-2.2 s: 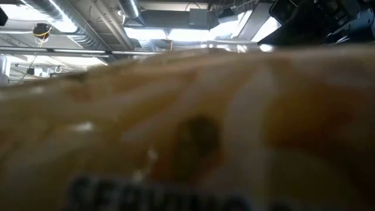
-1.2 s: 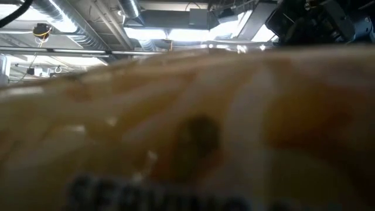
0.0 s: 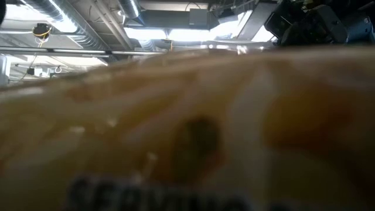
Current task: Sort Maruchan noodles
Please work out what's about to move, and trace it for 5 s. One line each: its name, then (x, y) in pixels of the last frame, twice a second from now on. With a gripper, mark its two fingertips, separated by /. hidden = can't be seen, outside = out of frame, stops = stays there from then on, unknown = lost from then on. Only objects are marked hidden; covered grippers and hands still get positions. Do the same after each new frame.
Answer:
yellow noodle packet: (202, 134) (202, 134) (202, 134) (211, 141) stops
red-orange Saucy Noods chicken packet: hidden hidden (85, 79) (158, 35) (183, 40) (184, 42) (185, 45) (186, 47) (188, 50) (204, 44) (229, 35)
robot's left gripper: outside outside (94, 67)/(94, 67) (165, 13)/(165, 13) (186, 19)/(186, 19) (191, 15)/(191, 15) (188, 17)/(188, 17) (192, 23)/(192, 23) (193, 21)/(193, 21) (185, 14)/(187, 9) (153, 30)/(152, 27)
robot's right gripper: (251, 67)/(240, 80) (248, 57)/(237, 73) (244, 40)/(233, 61) (242, 12)/(229, 42) (229, 4)/(219, 33) (201, 27)/(204, 46) outside/(212, 21) (197, 4)/(195, 25) (195, 30)/(193, 39) (205, 28)/(204, 32) (262, 39)/(261, 40)

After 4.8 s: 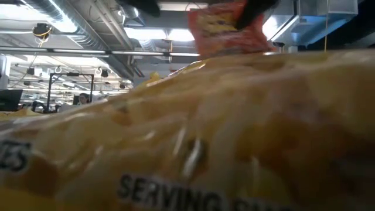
robot's left gripper: (159, 15)/(159, 11) (158, 37)/(158, 34) (161, 39)/(161, 37) (161, 39)/(161, 37) (161, 39)/(161, 37) (161, 39)/(161, 37) (161, 39)/(161, 37) (166, 34)/(167, 32) (167, 33)/(168, 31) (173, 29)/(174, 26) (166, 39)/(163, 25)
robot's right gripper: (237, 26)/(235, 28) (283, 60)/(283, 59) (288, 87)/(289, 86) (286, 100)/(286, 100) (292, 107)/(292, 106) (294, 104)/(295, 102) (286, 101)/(287, 101) (287, 108)/(287, 107) (287, 105)/(289, 104) (266, 56)/(265, 67) (256, 13)/(242, 31)

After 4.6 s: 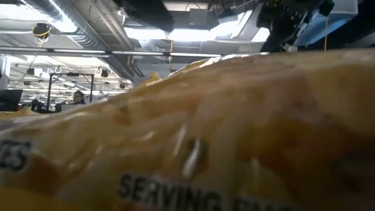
robot's left gripper: (174, 30)/(174, 24) (161, 42)/(157, 25) (161, 45)/(156, 30) (207, 61)/(207, 56) (206, 69)/(205, 65) (206, 69)/(206, 64) (207, 69)/(207, 64) (207, 68)/(207, 64) (206, 69)/(207, 65) (206, 69)/(206, 63) (206, 69)/(206, 61)
robot's right gripper: (261, 48)/(258, 60) (261, 13)/(244, 32) (331, 13)/(299, 49) outside outside outside outside outside outside outside outside

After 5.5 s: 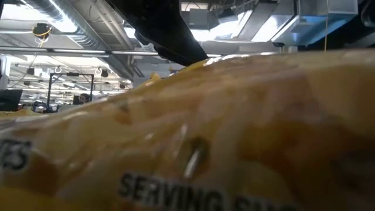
yellow noodle packet: (211, 141) (212, 139) (212, 139) (211, 141) (199, 132) stops
robot's left gripper: (207, 69)/(206, 62) (207, 69)/(207, 62) (207, 69)/(207, 62) (207, 69)/(208, 63) (214, 61)/(217, 54) (229, 45)/(235, 31) (226, 57)/(232, 45) (226, 58)/(231, 46) (224, 60)/(229, 49) (198, 46)/(198, 35) (194, 51)/(193, 41)
robot's right gripper: outside outside outside outside outside (360, 46)/(360, 46) (345, 53)/(329, 68) (354, 54)/(313, 87) (347, 112)/(324, 118) (319, 70)/(309, 74) (293, 63)/(292, 63)

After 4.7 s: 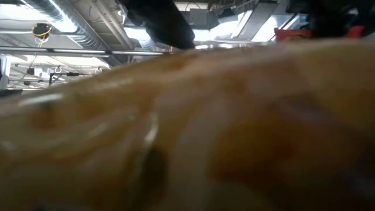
robot's right gripper: (300, 60)/(297, 63) (294, 71)/(293, 70) (289, 90)/(289, 90) (289, 102)/(289, 102) (287, 104)/(287, 103) (291, 110)/(291, 109) (295, 109)/(295, 108) (297, 115)/(296, 114) (304, 112)/(303, 109) (307, 97)/(307, 97) (320, 102)/(319, 102)

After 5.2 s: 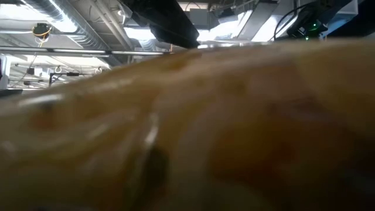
robot's left gripper: (199, 48)/(198, 38) (202, 45)/(200, 35) (203, 44)/(202, 33) (203, 43)/(202, 33) (203, 43)/(202, 33) (207, 37)/(207, 25) (186, 47)/(181, 34) (151, 33)/(141, 13) (148, 44)/(137, 17) (168, 96)/(160, 78) (179, 119)/(176, 109)
robot's right gripper: (319, 105)/(319, 105) (321, 111)/(321, 111) (321, 113)/(321, 113) (320, 109)/(319, 107) (322, 100)/(320, 98) (294, 54)/(295, 62) (281, 28)/(274, 41) (285, 25)/(272, 41) (289, 37)/(274, 67) (279, 103)/(274, 137) (260, 114)/(260, 161)

